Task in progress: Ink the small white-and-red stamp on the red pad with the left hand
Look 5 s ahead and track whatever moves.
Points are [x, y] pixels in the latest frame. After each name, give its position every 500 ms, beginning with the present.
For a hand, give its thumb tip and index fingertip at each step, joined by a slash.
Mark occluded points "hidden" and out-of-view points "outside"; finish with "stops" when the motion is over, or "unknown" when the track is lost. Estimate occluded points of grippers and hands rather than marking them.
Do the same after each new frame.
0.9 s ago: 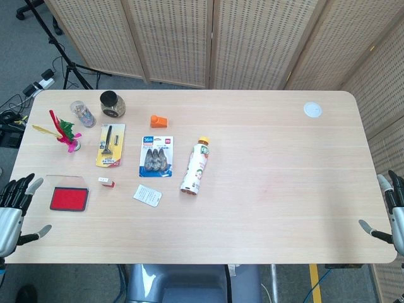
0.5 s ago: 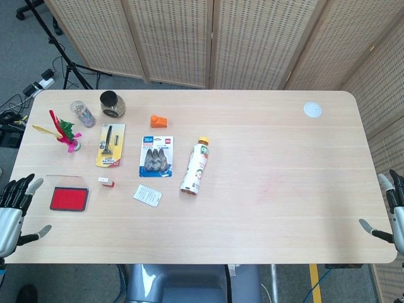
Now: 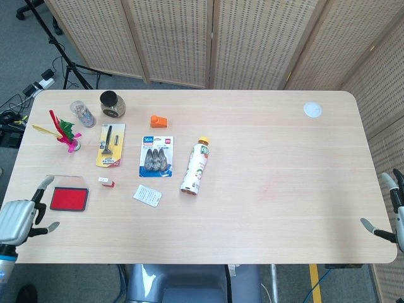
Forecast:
small white-and-red stamp: [106, 182] [106, 182] [106, 182] [106, 182] [106, 182] [106, 182] [106, 179] [87, 184] [66, 193] [62, 197] [63, 196]
left robot hand: [59, 223]/[53, 177] [79, 202]/[80, 173] [92, 189]/[95, 172] [98, 185]/[100, 174] [103, 184]/[104, 175] [104, 182]/[105, 176] [103, 181]/[104, 175] [84, 186]/[85, 180] [62, 194]/[63, 189] [58, 198]/[58, 192] [60, 198]/[60, 192]

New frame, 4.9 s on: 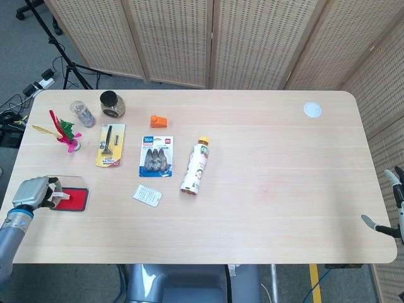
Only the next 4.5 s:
small white-and-red stamp: [63, 196] [64, 197] [64, 197] [63, 195] [73, 188] [94, 181] [102, 186] [106, 189] [107, 191] [106, 192]
left robot hand: [59, 198]/[60, 192] [61, 199]/[61, 193] [61, 199]/[62, 193] [60, 196]/[61, 191] [70, 190]/[71, 184] [92, 183]/[93, 177] [100, 187]/[101, 182] [103, 190]/[105, 185] [104, 191]/[106, 184] [104, 193]/[107, 186]

